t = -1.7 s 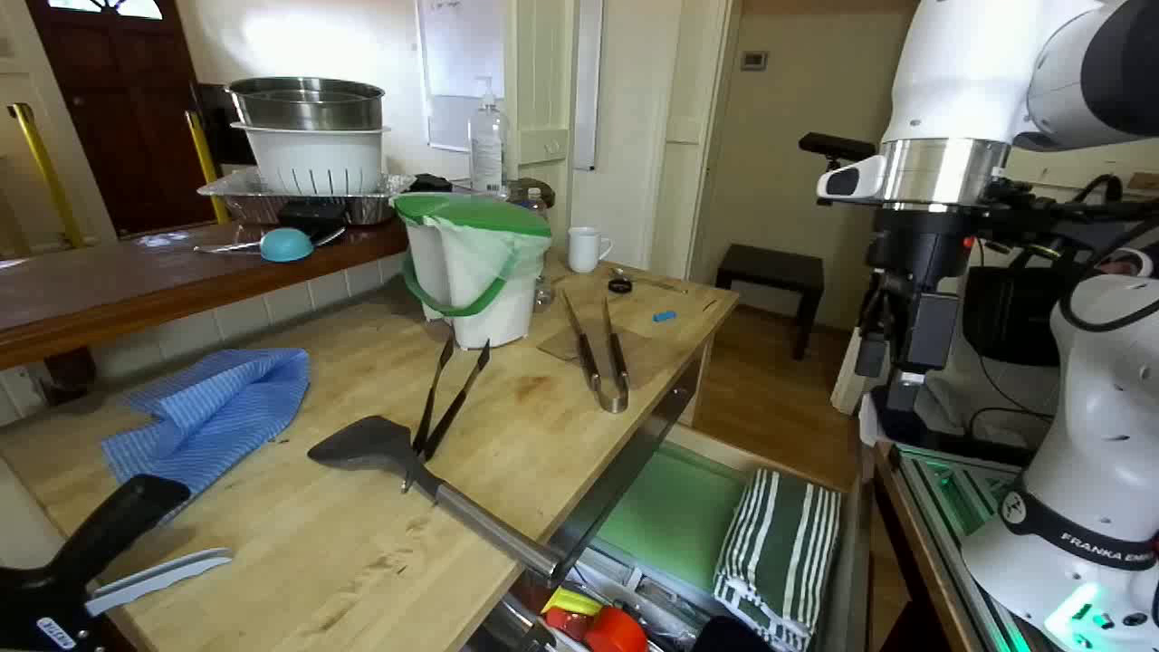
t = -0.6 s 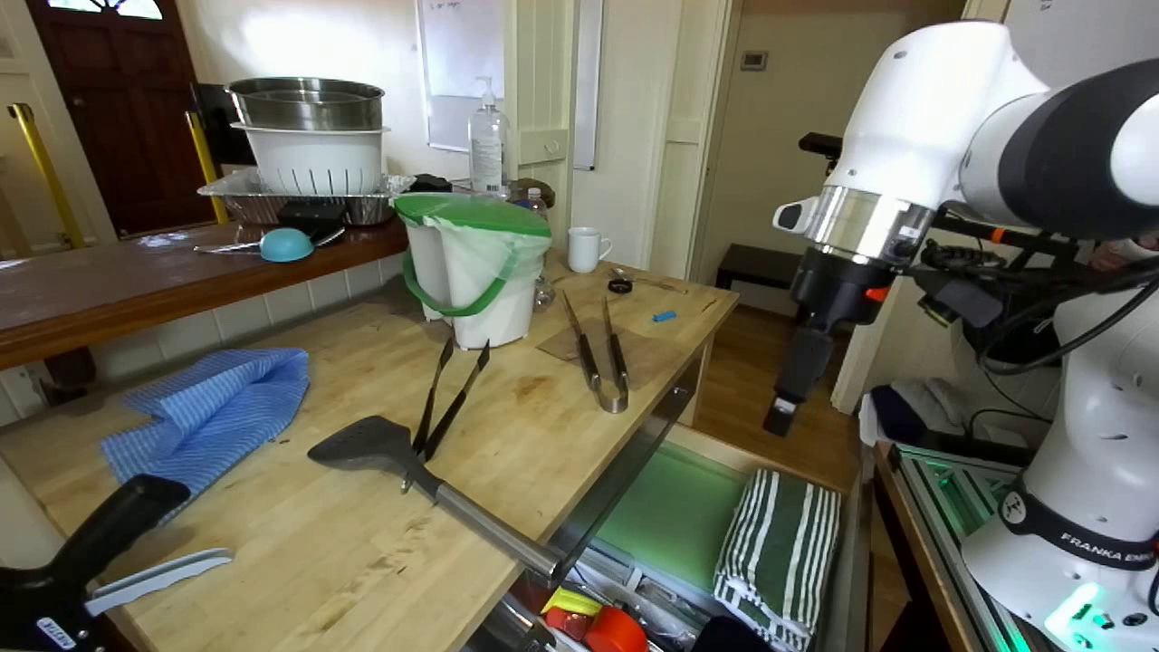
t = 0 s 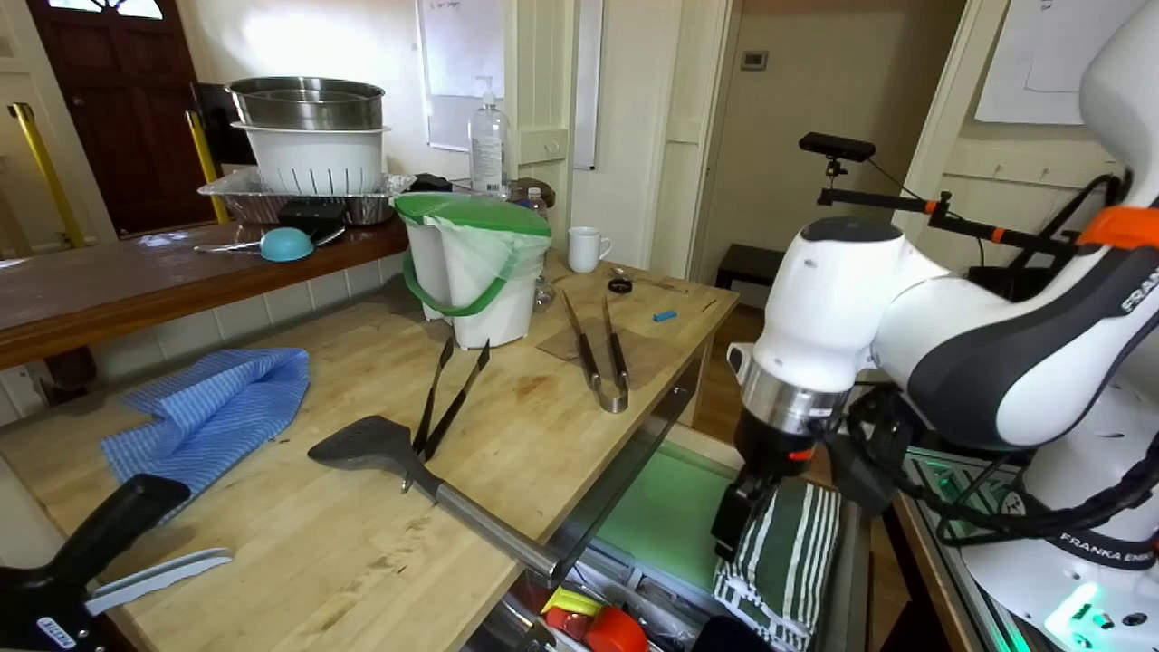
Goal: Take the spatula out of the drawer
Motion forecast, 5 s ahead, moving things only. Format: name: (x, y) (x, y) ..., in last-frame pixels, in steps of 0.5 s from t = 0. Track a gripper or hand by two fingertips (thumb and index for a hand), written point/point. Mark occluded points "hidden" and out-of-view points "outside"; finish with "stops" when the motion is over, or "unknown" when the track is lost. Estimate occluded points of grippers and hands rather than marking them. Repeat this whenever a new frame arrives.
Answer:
human hand: outside outside outside outside outside outside outside (1092, 219)/(1078, 235) (1090, 216)/(1077, 231) (1092, 205)/(1080, 219) (1101, 189)/(1089, 205)
gripper: (756, 509)/(726, 554) (754, 537)/(722, 585) (714, 575)/(665, 604) (670, 588)/(620, 619) (671, 650)/outside (653, 646)/outside outside outside outside outside outside

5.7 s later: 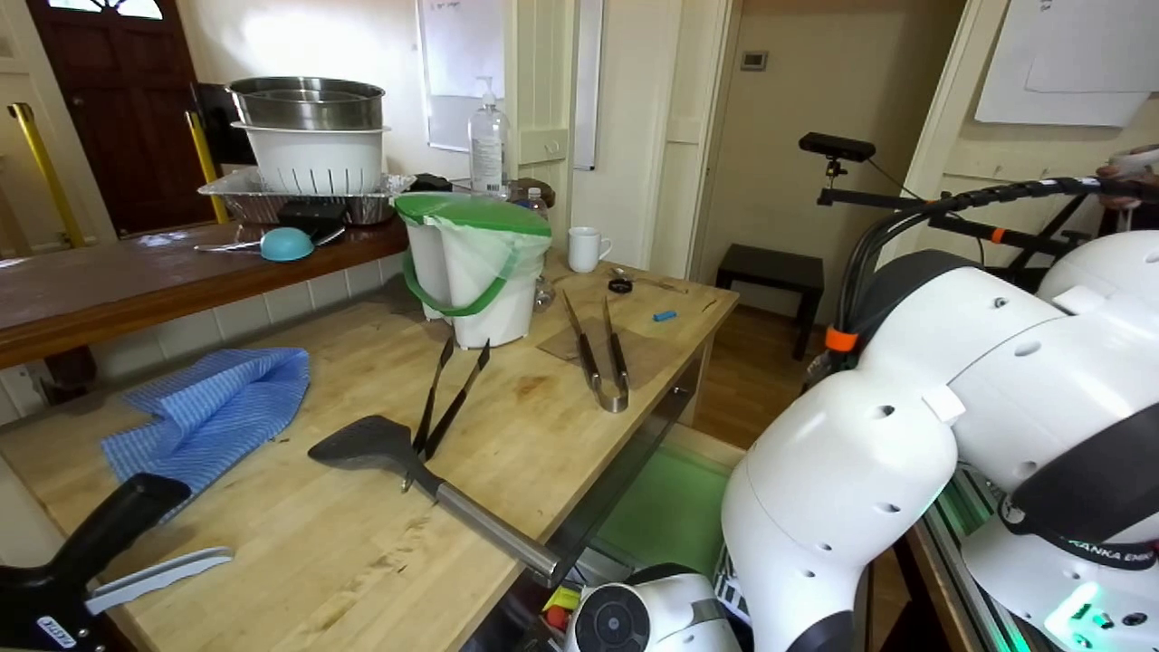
metal spatula with black handle: hidden hidden (579, 630) (568, 636) (558, 641) (558, 641) (558, 641) (558, 641) (556, 642) (559, 642) (574, 639)
human hand: (1112, 168)/(1101, 185) outside outside outside outside outside outside outside outside outside (1145, 132)/(1128, 147)

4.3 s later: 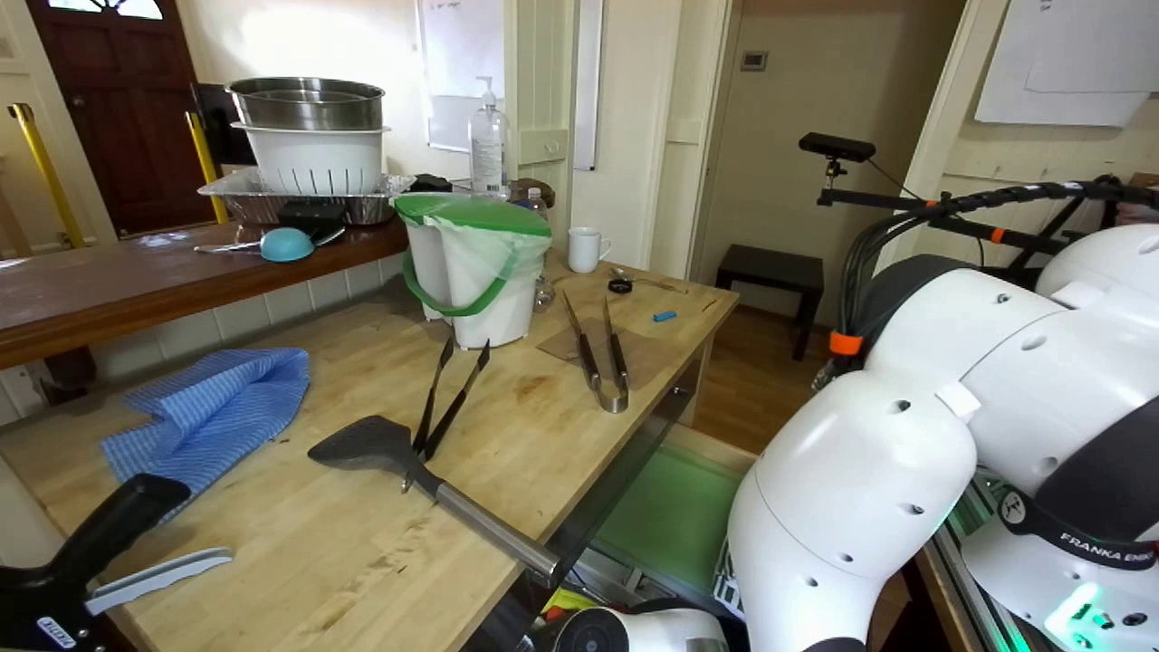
metal spatula with black handle: (554, 643) (569, 640) (586, 639) (630, 634) (681, 620) (721, 599) (745, 579) (744, 561) (732, 510) (745, 461) (752, 420)
human hand: outside (1145, 132)/(1128, 147) (1143, 106)/(1127, 125) (1151, 68)/(1136, 86) outside outside outside outside outside outside outside
gripper: outside outside outside outside outside (722, 598)/(705, 586) (753, 565)/(735, 556) (752, 567)/(734, 559) (722, 466)/(707, 455) (726, 403)/(712, 393) (731, 379)/(716, 369)

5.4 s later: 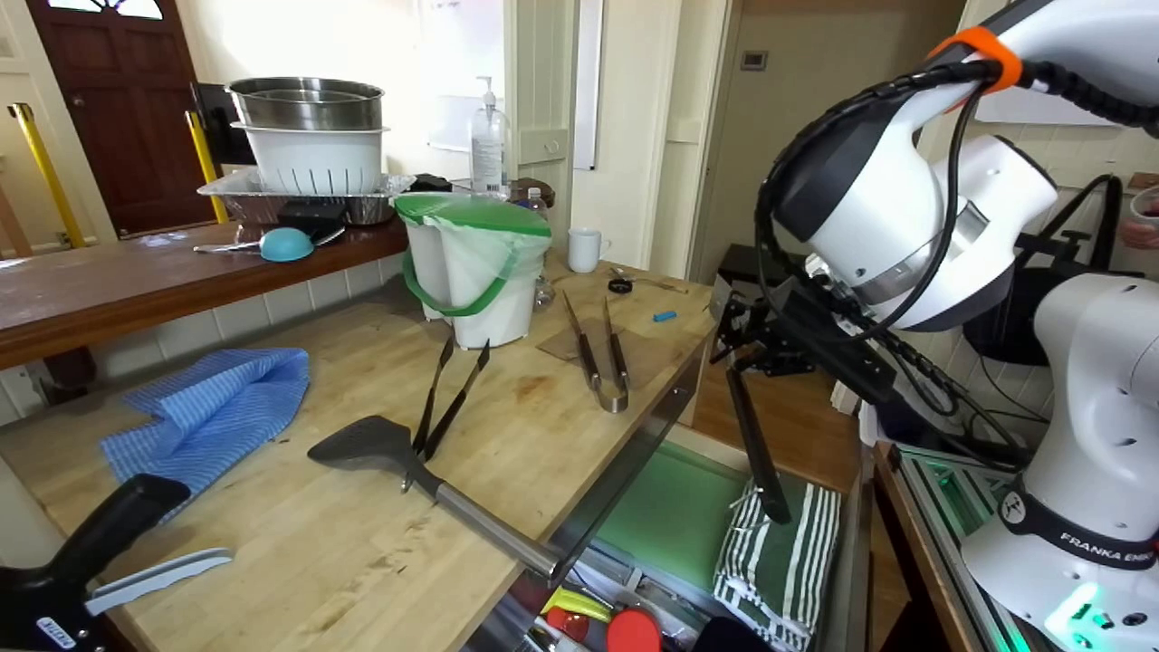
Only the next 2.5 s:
metal spatula with black handle: (748, 397) (679, 303) (601, 281) (583, 309) (566, 337) (558, 355)
human hand: (1145, 206)/(1125, 223) (1080, 221)/(1058, 231) (1011, 254)/(989, 264) (1020, 277)/(998, 287) (1029, 301)/(1007, 310) (1028, 307)/(1006, 316)
gripper: (727, 371)/(713, 360) (691, 282)/(679, 267) (615, 266)/(603, 252) (595, 298)/(583, 286) (574, 315)/(562, 304) (572, 337)/(560, 327)

